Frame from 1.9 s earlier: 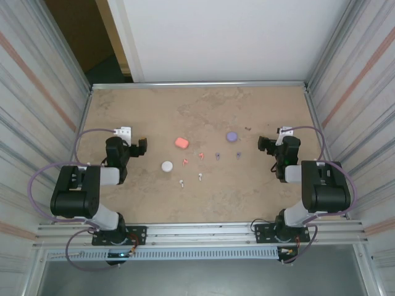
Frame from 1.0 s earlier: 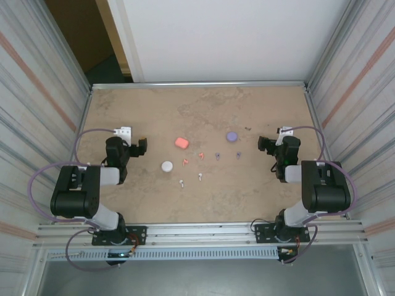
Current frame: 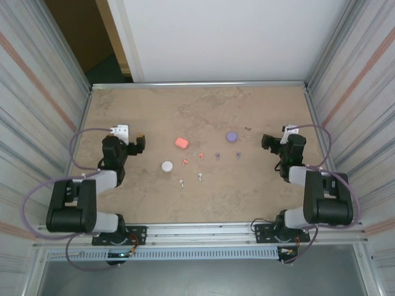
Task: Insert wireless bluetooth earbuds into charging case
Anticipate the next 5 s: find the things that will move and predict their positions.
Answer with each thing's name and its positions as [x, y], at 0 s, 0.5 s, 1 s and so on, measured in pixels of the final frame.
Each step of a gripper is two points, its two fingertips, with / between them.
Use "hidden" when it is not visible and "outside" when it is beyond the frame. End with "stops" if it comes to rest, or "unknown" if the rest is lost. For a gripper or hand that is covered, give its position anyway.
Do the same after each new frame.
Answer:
pink charging case: [181, 143] [181, 143] [181, 143] [181, 143] [181, 143] hidden hidden hidden hidden [186, 134] [188, 132]
robot's left gripper: [119, 133]/[141, 135] [118, 135]/[138, 131] [124, 146]/[140, 139] [121, 151]/[138, 145] [119, 152]/[136, 145] [119, 152]/[136, 145] [119, 153]/[137, 146] [120, 153]/[137, 146] [122, 153]/[139, 146] [133, 134]/[148, 132] [155, 126]/[163, 127]
robot's right gripper: [269, 134]/[289, 138] [247, 122]/[267, 122] [208, 131]/[227, 125] [185, 139]/[199, 130] [177, 145]/[188, 135] [176, 146]/[186, 137] [177, 148]/[186, 139] [180, 147]/[185, 141] [183, 146]/[188, 140] [189, 138]/[194, 131] [192, 136]/[196, 127]

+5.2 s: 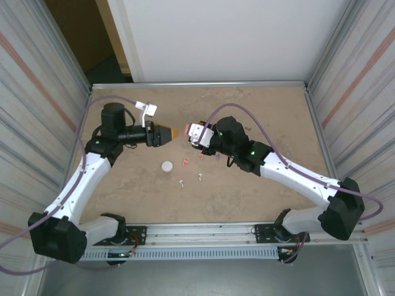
pink charging case: [189, 131] [189, 132] [188, 134] [186, 134] [186, 135] [185, 138] [189, 141] [189, 141] [189, 139] [187, 138] [180, 139]
robot's left gripper: [171, 129]/[177, 132] [182, 133]/[187, 138] [186, 135]/[189, 139] [186, 136]/[189, 138] [186, 136]/[188, 137] [184, 140]/[185, 142] [187, 142]/[189, 146] [187, 141]/[189, 146] [187, 140]/[189, 145] [188, 142]/[189, 147] [180, 142]/[182, 146]
robot's right gripper: [193, 136]/[197, 126] [191, 138]/[195, 128] [189, 139]/[193, 129] [188, 139]/[192, 129] [187, 140]/[192, 128] [197, 149]/[208, 130] [198, 146]/[205, 130] [196, 142]/[203, 129] [196, 139]/[202, 126] [197, 132]/[204, 120] [201, 134]/[209, 127]

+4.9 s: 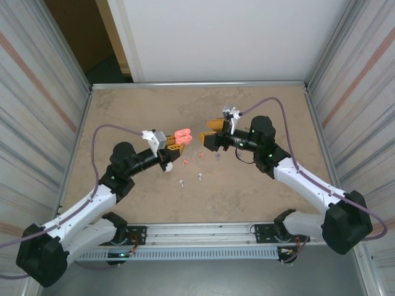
pink charging case: [183, 137] [169, 146] [167, 149] [168, 149] [170, 149] [171, 149] [172, 149] [172, 149] [174, 148] [178, 148] [181, 148]
pink earbud: [185, 162] [185, 162] [185, 162] [185, 162] hidden hidden hidden hidden hidden [198, 146] [192, 144]
robot's left gripper: [182, 140]/[184, 144] [168, 150]/[171, 154] [166, 152]/[169, 156] [167, 152]/[170, 156] [169, 152]/[171, 156] [170, 153]/[173, 156] [170, 153]/[173, 156] [170, 153]/[173, 156] [173, 152]/[175, 156] [177, 151]/[179, 155] [181, 151]/[183, 155]
robot's right gripper: [200, 133]/[207, 123] [195, 142]/[204, 138] [183, 151]/[189, 148] [180, 158]/[186, 155] [179, 160]/[185, 157] [180, 161]/[185, 158] [181, 163]/[185, 160] [185, 163]/[187, 162] [194, 152]/[195, 151] [206, 139]/[207, 137] [192, 141]/[194, 139]

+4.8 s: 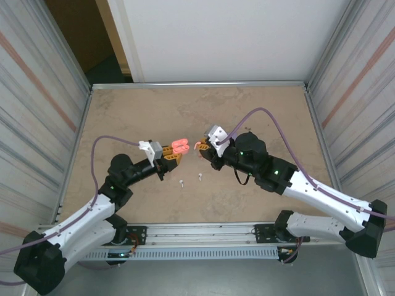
pink charging case: [180, 147] [182, 148] [182, 148] [182, 148] [182, 148] [181, 147] [175, 146] [172, 147] stops
pink earbud: [197, 145] [185, 144] [180, 146] [179, 149] [178, 150] [177, 150] [172, 149] [169, 150] stops
robot's left gripper: [179, 150]/[181, 154] [182, 151]/[184, 155] [182, 151]/[184, 155] [182, 151]/[184, 155] [182, 152]/[184, 155] [181, 151]/[183, 154] [174, 150]/[176, 154] [170, 151]/[173, 155] stops
robot's right gripper: [199, 143]/[200, 141] [186, 141]/[187, 139] [182, 144]/[184, 142] [180, 147]/[181, 144] [176, 152]/[180, 145] [183, 141]/[193, 127] [204, 130]/[216, 124] [203, 144]/[215, 143] [200, 149]/[211, 149] [195, 150]/[206, 149] [196, 152]/[206, 152]

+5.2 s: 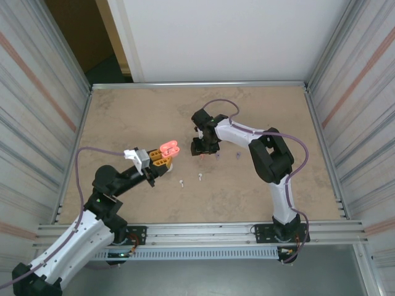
pink charging case: [170, 149] [170, 149] [170, 149] [170, 149] [171, 149] [177, 148] [181, 148] stops
pink earbud: [167, 153] [167, 153] [167, 153] [167, 153] [168, 152] [174, 151] [178, 150] stops
pink earbud: [201, 155] [201, 155] [201, 155] [200, 155] hidden hidden [197, 133] [195, 136] [192, 138] [190, 141] [189, 143]
robot's left gripper: [168, 153]/[171, 157] [168, 153]/[171, 157] [168, 153]/[171, 157] [168, 153]/[171, 157] [170, 153]/[173, 157] [177, 151]/[179, 155] [181, 152]/[182, 155] stops
robot's right gripper: [195, 153]/[204, 152] [196, 153]/[204, 153] [197, 154]/[202, 153] [198, 154]/[201, 153] [199, 145]/[202, 144] [201, 135]/[205, 133] [199, 132]/[202, 129] [192, 138]/[194, 135] [190, 140]/[193, 136] stops

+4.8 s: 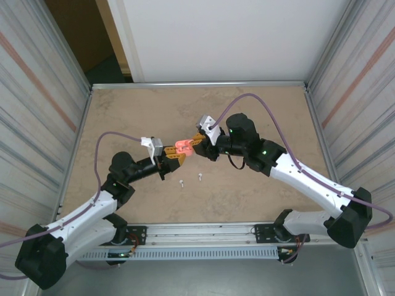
pink charging case: [184, 148] [184, 148] [184, 147] [185, 145] [186, 143] [188, 120] [193, 104] [194, 112] [195, 119] stops
pink earbud: [180, 149] [180, 149] [180, 149] [181, 146] [182, 144] [185, 121] [189, 105] [190, 114] [191, 120] stops
pink earbud: [189, 142] [189, 144] [188, 147] [189, 145] [189, 143] [192, 120] [197, 104] [199, 113] [199, 120] stops
robot's left gripper: [184, 151]/[185, 155] [184, 151]/[185, 154] [184, 151]/[185, 154] [184, 150]/[185, 154] [184, 147]/[186, 150] [187, 124]/[188, 128] [192, 107]/[193, 111] [195, 120]/[196, 124] [195, 122]/[195, 127] [196, 124]/[196, 128] [197, 124]/[197, 129]
robot's right gripper: [190, 142]/[192, 138] [190, 144]/[192, 140] [188, 148]/[192, 140] [191, 146]/[202, 129] [203, 137]/[216, 123] [223, 126]/[233, 120] [225, 128]/[234, 121] [222, 131]/[230, 123] [206, 126]/[213, 116] [198, 124]/[204, 112] [198, 123]/[204, 111]

